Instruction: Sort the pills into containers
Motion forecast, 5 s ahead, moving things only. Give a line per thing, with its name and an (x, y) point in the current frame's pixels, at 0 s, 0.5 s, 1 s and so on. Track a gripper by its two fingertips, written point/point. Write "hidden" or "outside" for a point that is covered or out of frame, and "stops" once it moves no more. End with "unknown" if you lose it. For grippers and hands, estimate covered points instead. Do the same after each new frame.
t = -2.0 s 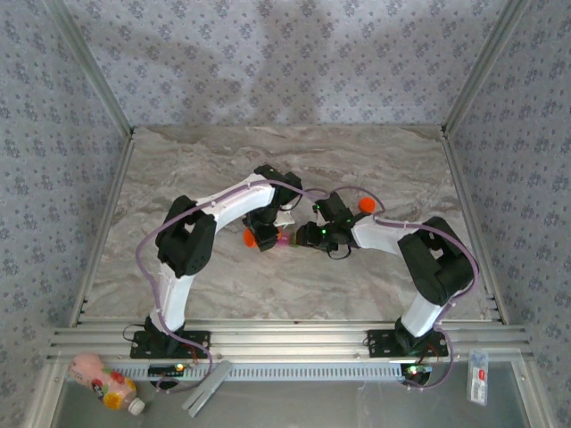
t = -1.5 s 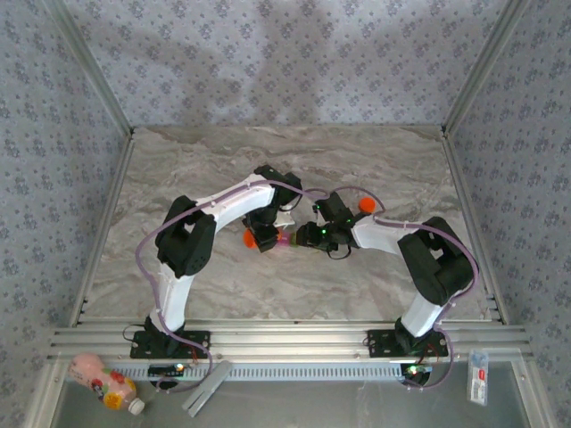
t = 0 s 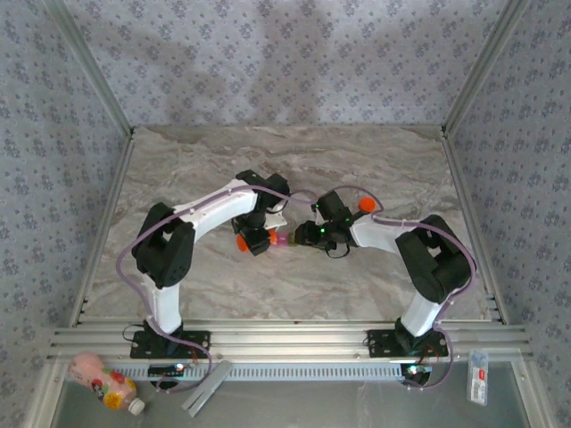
orange pill bottle: (256, 239) (260, 242) (258, 246) (258, 245) (260, 238) (266, 221) (273, 189) (280, 168) (287, 165) stops
robot's left gripper: (246, 239)/(254, 251) (250, 243)/(259, 254) (249, 245)/(257, 257) (249, 244)/(258, 256) (254, 241)/(263, 252) (261, 220)/(272, 231) (269, 192)/(281, 203) (279, 156)/(292, 170) (287, 160)/(299, 174) stops
robot's right gripper: (297, 240)/(309, 243) (297, 240)/(309, 242) (298, 239)/(311, 243) (298, 236)/(313, 240) (313, 222)/(329, 227) (338, 205)/(354, 213) (363, 182)/(381, 192) (364, 182)/(384, 189) (360, 196)/(381, 200) (359, 204)/(379, 208) (359, 205)/(377, 208)

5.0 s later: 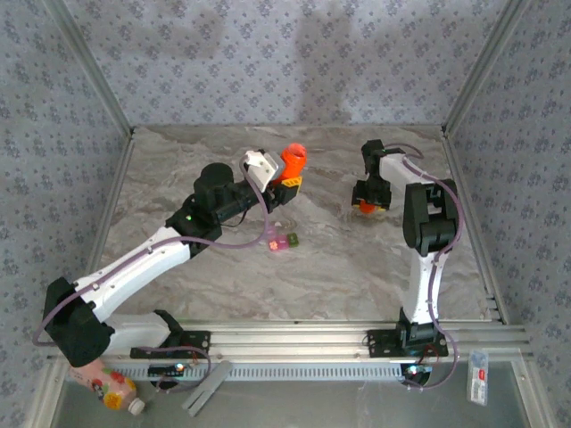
orange pill bottle: (289, 169) (290, 169) (292, 171) (294, 172) (293, 181) (290, 193) (294, 200) stops
orange bottle cap: (367, 204) (368, 205) (368, 205) (368, 205) (364, 190) (349, 166) (334, 165) (323, 170) (310, 176) (302, 187) (302, 188)
robot's left gripper: (288, 163)/(300, 177) (288, 164)/(300, 178) (290, 165)/(302, 179) (292, 166)/(303, 181) (291, 175)/(302, 189) (284, 189)/(295, 202) (289, 192)/(299, 207) stops
robot's right gripper: (359, 205)/(377, 208) (359, 207)/(377, 209) (359, 206)/(377, 209) (360, 206)/(376, 209) (361, 195)/(375, 197) (343, 164)/(356, 168) (327, 164)/(339, 166) (321, 171)/(331, 171) (307, 177)/(317, 175) (303, 188)/(313, 185) (302, 190)/(312, 187)

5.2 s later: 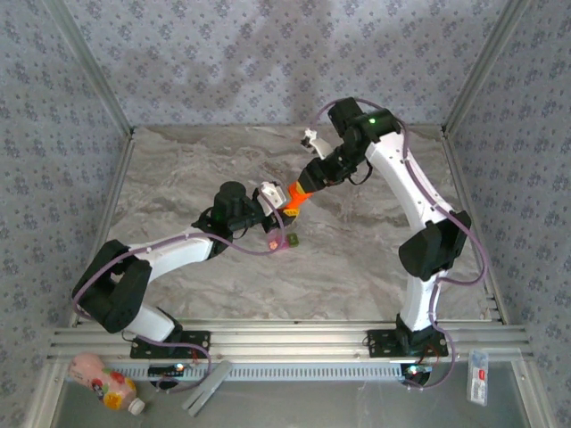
orange pill bottle: (294, 200) (294, 201) (292, 206) (291, 202) (292, 198) (292, 192) (290, 182) (286, 172) stops
orange bottle cap: (302, 189) (300, 192) (300, 196) (299, 191) (299, 186) (300, 180) (296, 168) (293, 156) stops
robot's left gripper: (290, 194)/(298, 208) (290, 195)/(297, 210) (285, 201)/(293, 215) (285, 197)/(293, 211) (286, 192)/(295, 206) (287, 188)/(296, 201) (286, 179)/(295, 192) (289, 169)/(298, 180) stops
robot's right gripper: (301, 192)/(311, 189) (299, 194)/(309, 191) (294, 197)/(305, 197) (293, 192)/(305, 194) (290, 187)/(306, 191) (300, 176)/(319, 180) (312, 160)/(328, 161) (304, 147)/(321, 142) (291, 149)/(307, 141) (289, 153)/(304, 145) (289, 155)/(302, 148)

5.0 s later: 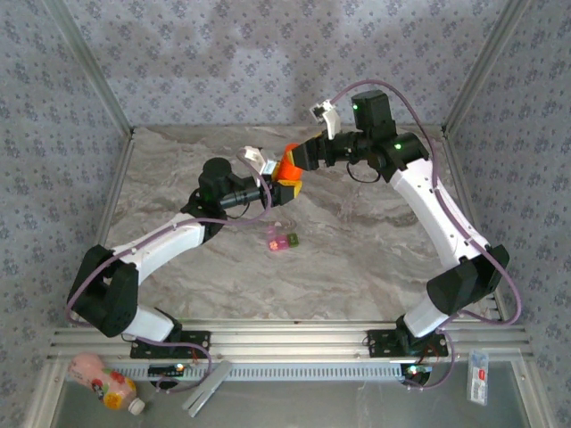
robot's left gripper: (293, 170)/(300, 182) (292, 168)/(299, 180) (289, 168)/(298, 178) (285, 166)/(294, 176) (285, 166)/(294, 176) (285, 168)/(294, 178) (284, 168)/(294, 177) (284, 164)/(294, 173) (284, 161)/(294, 171) (294, 168)/(300, 180) (296, 174)/(302, 186)
robot's right gripper: (289, 155)/(302, 147) (290, 153)/(298, 148) (287, 153)/(296, 149) (283, 149)/(293, 147) (282, 148)/(293, 147) (282, 152)/(293, 150) (280, 150)/(292, 151) (278, 155)/(297, 155) (303, 141)/(324, 140) (307, 147)/(320, 142) (295, 156)/(307, 149)

